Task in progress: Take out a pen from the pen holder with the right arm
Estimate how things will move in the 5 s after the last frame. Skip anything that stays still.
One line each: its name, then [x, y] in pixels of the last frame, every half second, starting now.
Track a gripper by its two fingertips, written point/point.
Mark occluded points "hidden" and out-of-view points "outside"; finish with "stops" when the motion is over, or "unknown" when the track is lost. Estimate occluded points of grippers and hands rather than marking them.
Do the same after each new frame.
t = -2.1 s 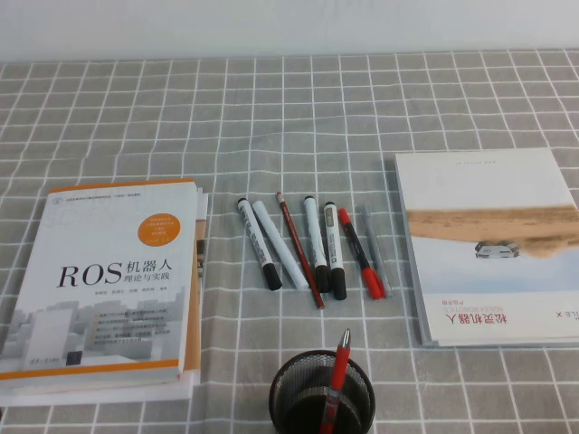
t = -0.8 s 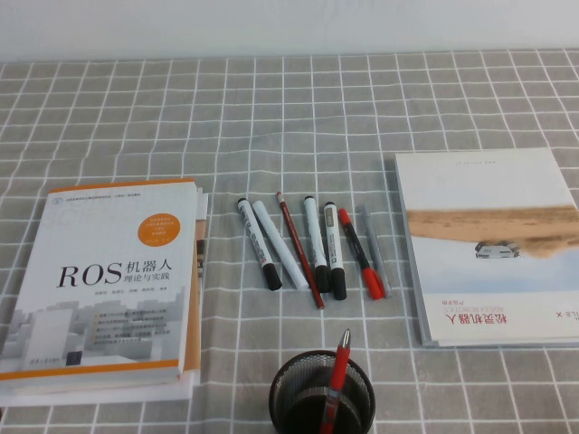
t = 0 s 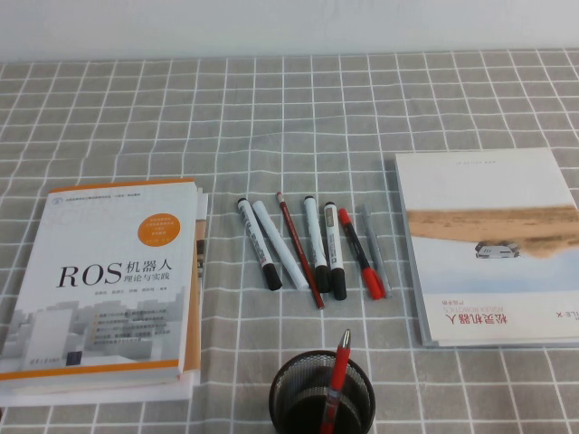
black robot gripper: outside outside outside [566, 306]/[577, 299] [536, 303]/[548, 296] [498, 299]/[511, 292] [461, 295]/[474, 287] [416, 309]/[441, 298] [370, 327]/[408, 312] [338, 341]/[385, 323] [328, 347]/[375, 332]

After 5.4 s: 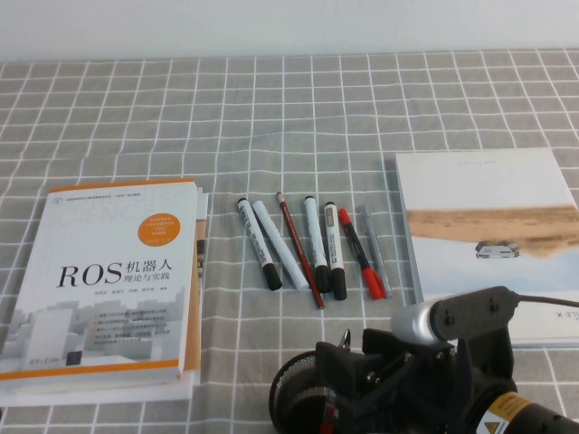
red retractable pen: [336, 387] [336, 387] [336, 387] [336, 387] [336, 387] [336, 387] [336, 387] [336, 387] [333, 385] [328, 381] [322, 370]
black robot gripper: [319, 352]/[366, 338] [329, 349]/[357, 340] [329, 343]/[341, 337] [334, 338]/[356, 331] [359, 339]/[410, 332] [337, 344]/[396, 337] [316, 349]/[375, 342] [322, 347]/[369, 340] [328, 342]/[360, 336] [329, 334]/[349, 328] [325, 318]/[344, 310]

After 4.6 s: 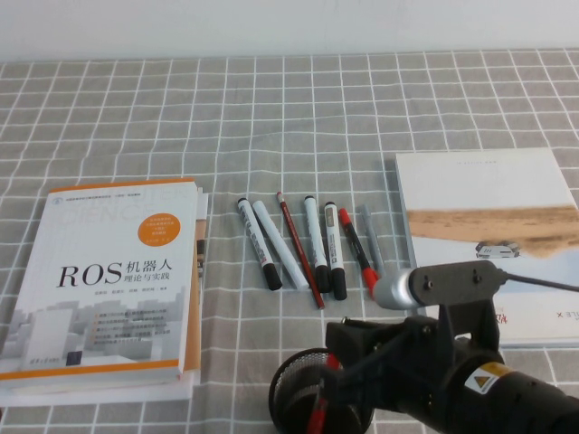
red retractable pen: [327, 381] [323, 366] [367, 279] [393, 230] [391, 236] [398, 250] [390, 255] [380, 258] [371, 260] stops
gray pen: [376, 250] [376, 250] [376, 250] [376, 250] [379, 250] [396, 246] stops
black robot gripper: [329, 333]/[347, 326] [326, 312]/[345, 304] [367, 219]/[381, 212] [389, 172]/[400, 168] [383, 185]/[395, 181] [388, 203]/[400, 200] [401, 184]/[403, 171] [416, 156]/[406, 130] [445, 116]/[430, 77] outside outside

